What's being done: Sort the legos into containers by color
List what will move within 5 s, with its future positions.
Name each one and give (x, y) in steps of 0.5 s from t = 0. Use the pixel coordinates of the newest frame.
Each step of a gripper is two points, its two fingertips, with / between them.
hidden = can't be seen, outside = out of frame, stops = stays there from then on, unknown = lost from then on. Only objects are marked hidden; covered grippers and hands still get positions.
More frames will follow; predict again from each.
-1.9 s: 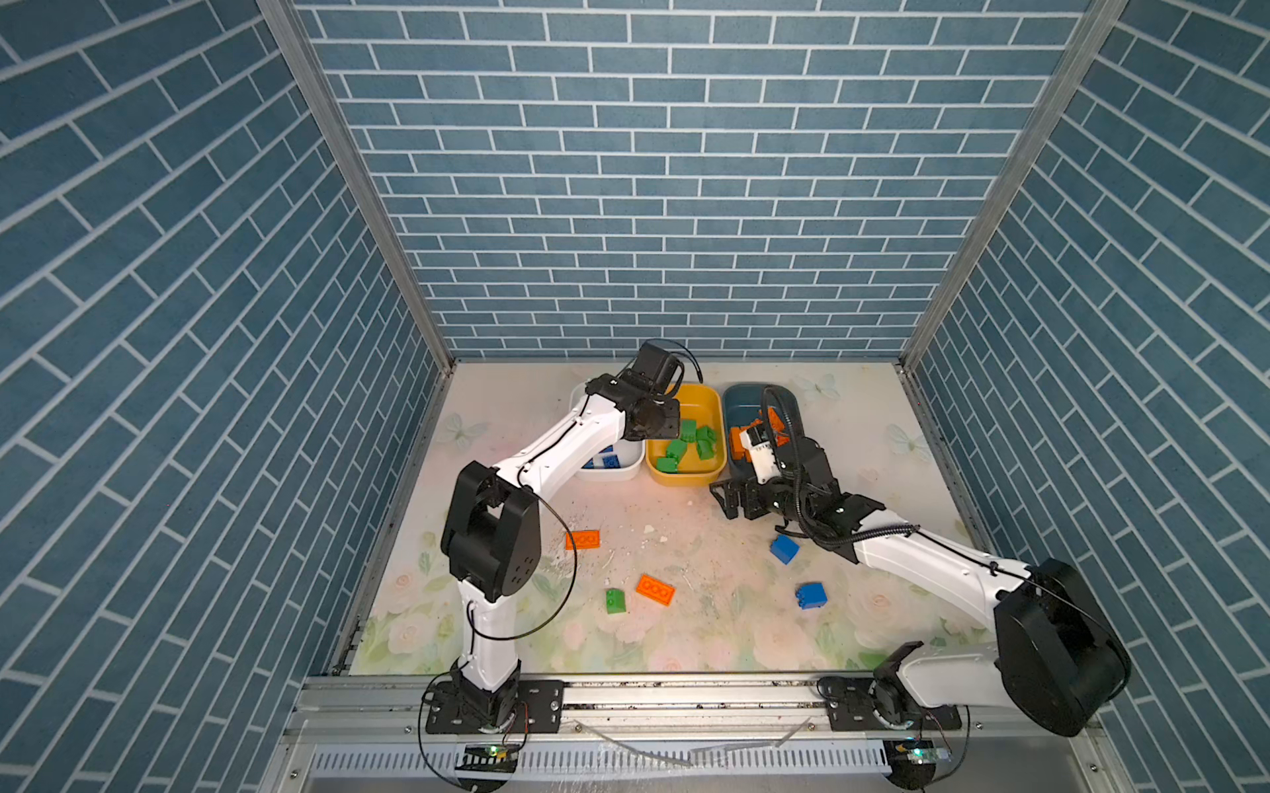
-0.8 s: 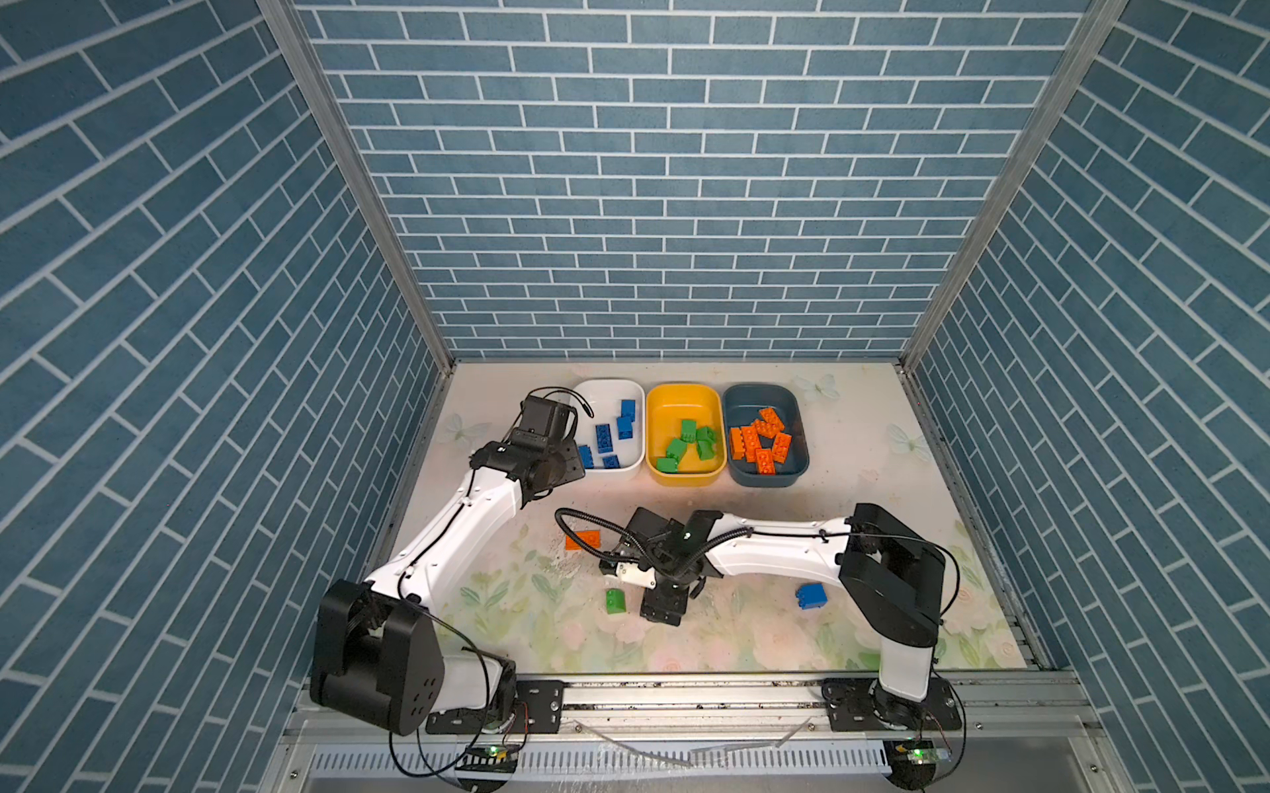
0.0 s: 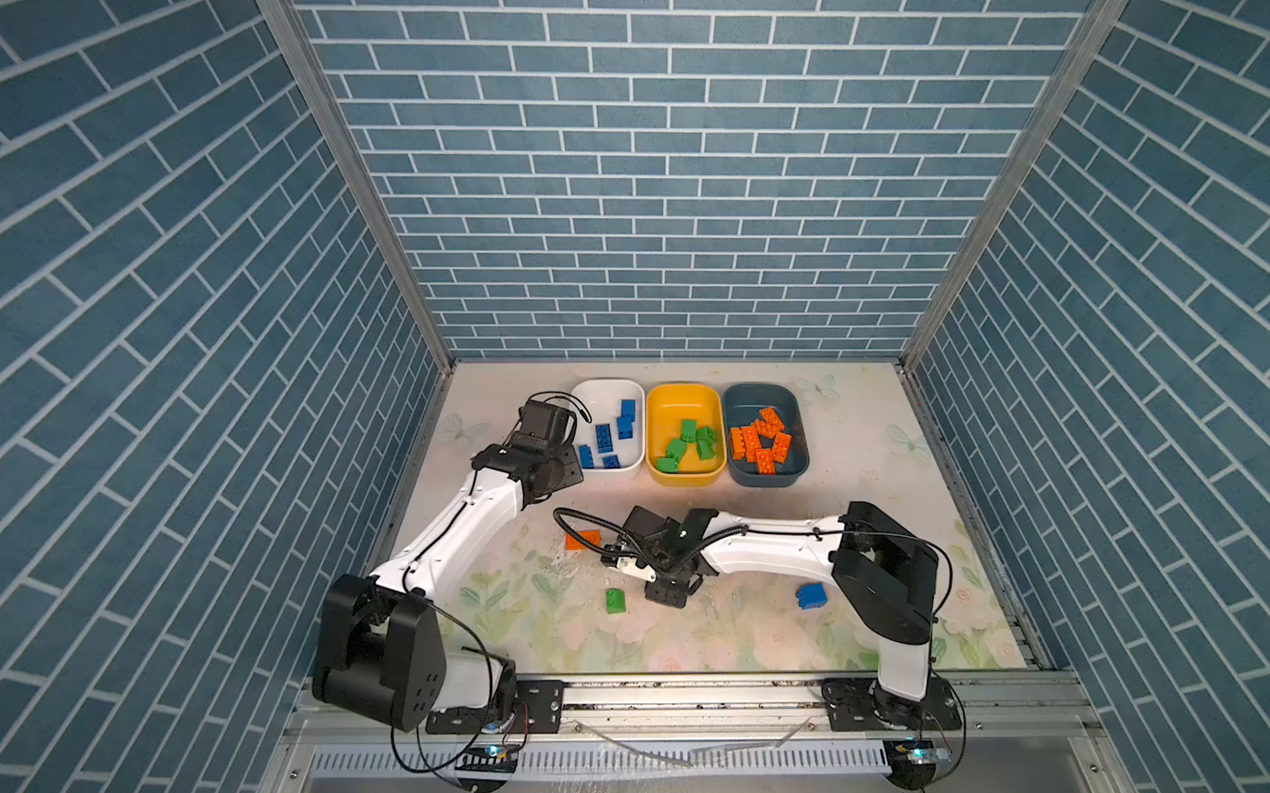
robot's left gripper: (548, 476)/(573, 467) (576, 474)/(602, 467) (590, 469)/(638, 460) (657, 476)/(705, 484) (743, 507)/(781, 529) (771, 528)/(801, 552) (776, 543)/(793, 558) (739, 537)/(757, 549) (700, 486)/(720, 494) (626, 443)/(647, 443) (595, 440)/(626, 431)
robot's right gripper: (659, 592)/(663, 575) (707, 505)/(717, 493) (759, 444)/(773, 439) (782, 424)/(832, 423) (839, 449)/(891, 470) (839, 459)/(890, 480) (856, 461)/(907, 485) (844, 462)/(895, 484) (824, 455)/(873, 474) (807, 458)/(854, 475) (784, 457)/(830, 469)

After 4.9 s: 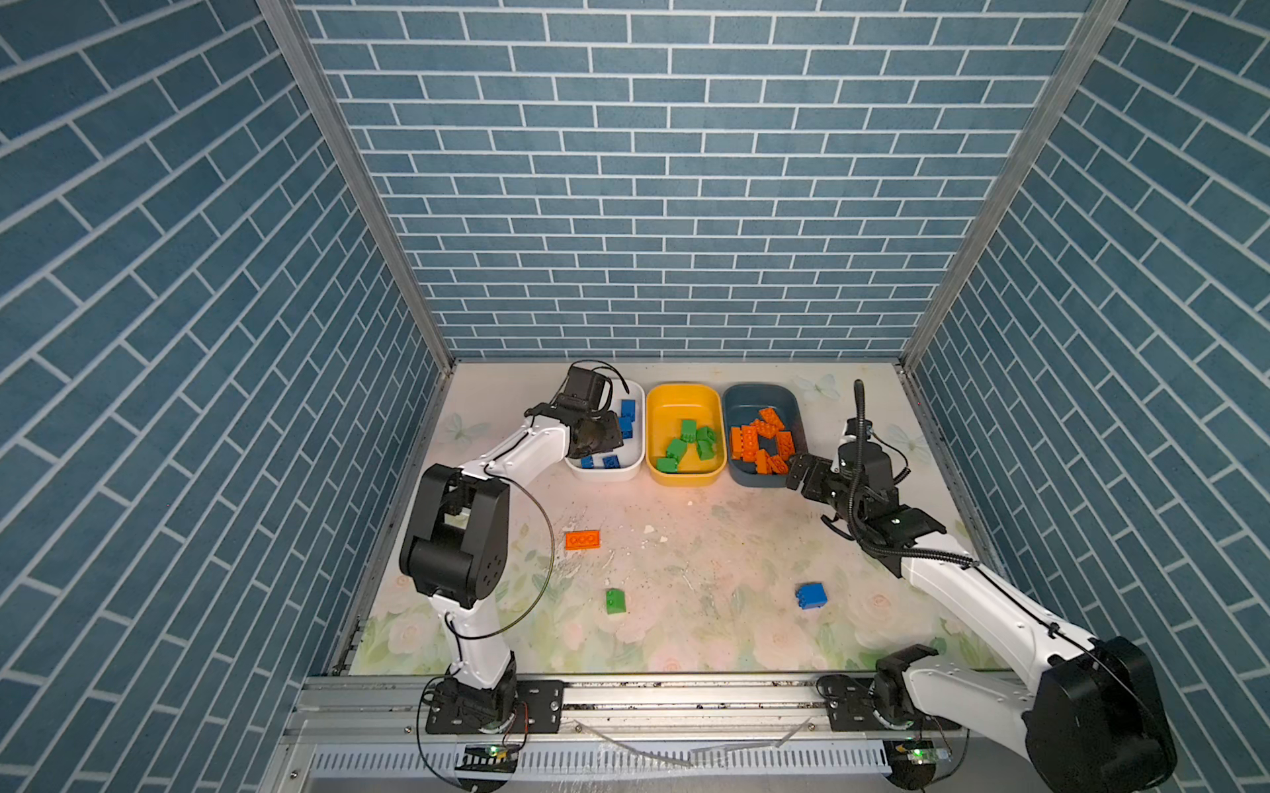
green lego brick: (615, 599) (615, 599) (615, 599) (615, 599) (615, 599) (626, 578) (683, 472) hidden hidden (707, 464) (707, 464)
robot's left gripper: (596, 441)/(620, 435) (589, 442)/(628, 429) (542, 471)/(585, 451) (517, 498)/(562, 473) (516, 504)/(561, 479) (518, 507)/(563, 482) (532, 516)/(578, 496) (547, 535)/(595, 522) (569, 541)/(608, 539) (575, 539)/(606, 538) (634, 474)/(665, 471)
robot's right gripper: (790, 457)/(836, 471) (737, 466)/(784, 464) (657, 545)/(684, 511) (627, 624)/(624, 579) (616, 620)/(611, 591) (624, 603)/(621, 585) (676, 479)/(685, 465) (685, 452)/(708, 437) (687, 441)/(729, 422) (730, 424)/(779, 417) (800, 443)/(848, 458)

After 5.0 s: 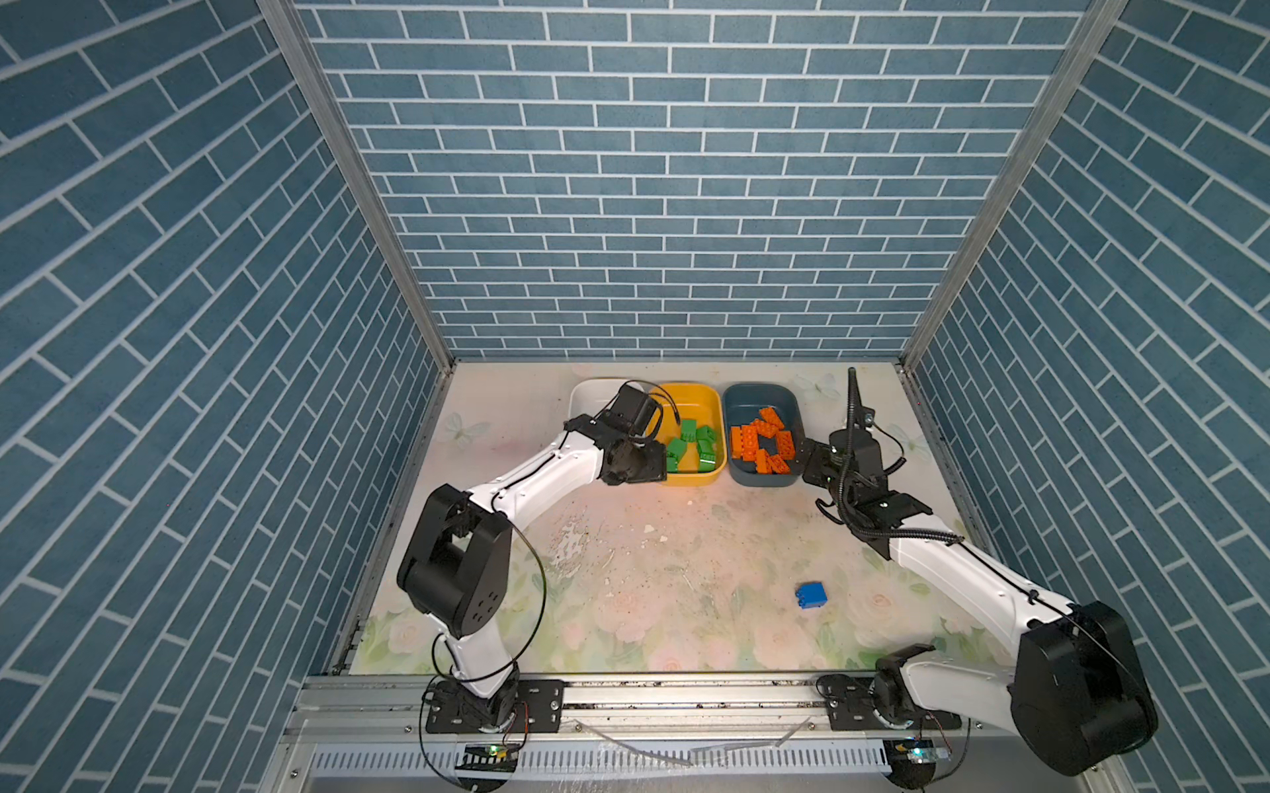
robot's left gripper: (634, 474)/(665, 471) (723, 435)/(753, 434) (749, 407)/(777, 403) (744, 398)/(784, 393) (757, 420)/(804, 433) (756, 536)/(791, 575) (801, 568)/(821, 613) (805, 585)/(813, 605) (776, 567)/(785, 582) (702, 494)/(716, 503) (605, 439)/(621, 440)
robot's right gripper: (799, 443)/(848, 458) (827, 470)/(873, 494) (828, 480)/(874, 504) (834, 488)/(881, 513) (843, 491)/(887, 519) (863, 497)/(904, 530) (859, 501)/(900, 534) (851, 501)/(891, 533) (835, 489)/(874, 518) (775, 464)/(816, 476) (721, 447)/(761, 440)

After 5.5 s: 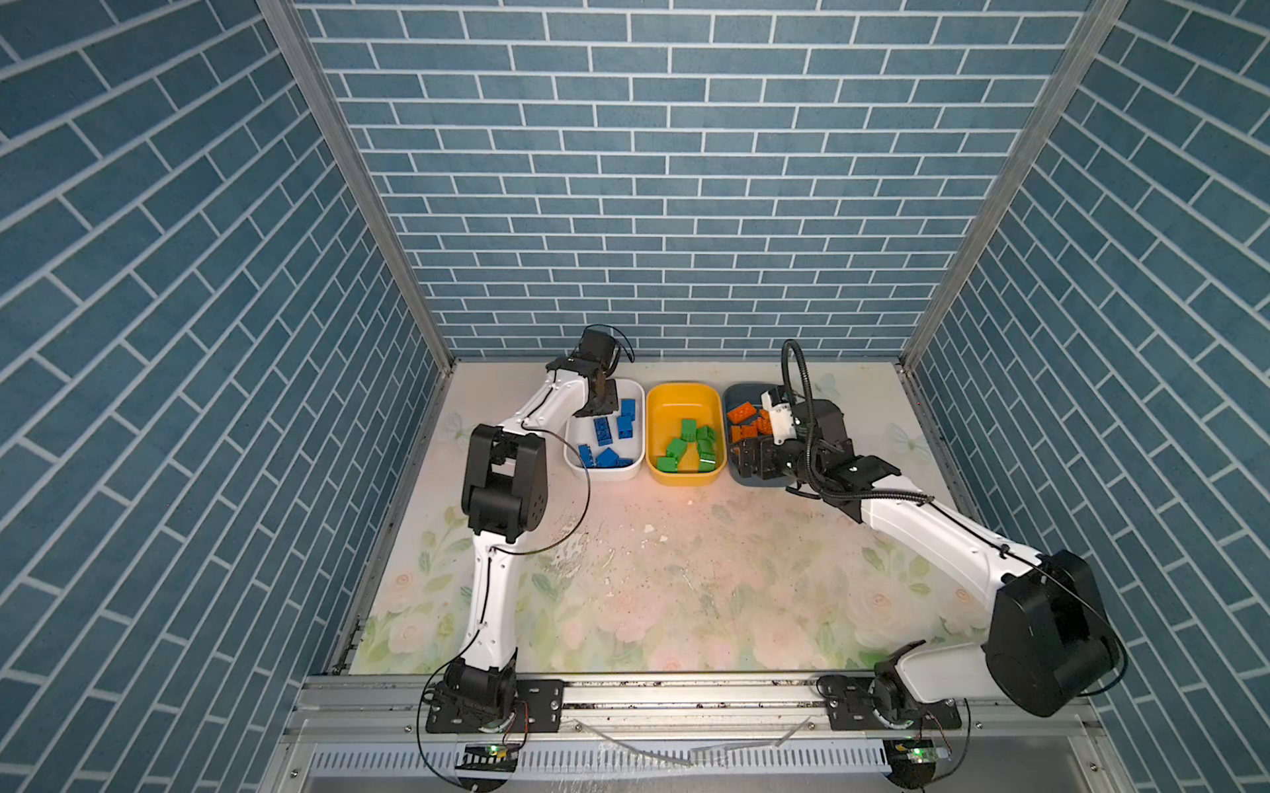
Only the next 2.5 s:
robot's left gripper: (588, 407)/(603, 406) (582, 409)/(616, 403) (526, 450)/(576, 436) (439, 503)/(493, 481) (456, 493)/(507, 480) (485, 478)/(534, 473)
robot's right gripper: (730, 449)/(772, 441) (754, 441)/(803, 435) (834, 445)/(889, 455) (871, 466)/(924, 482) (845, 472)/(893, 479) (845, 467)/(893, 474)

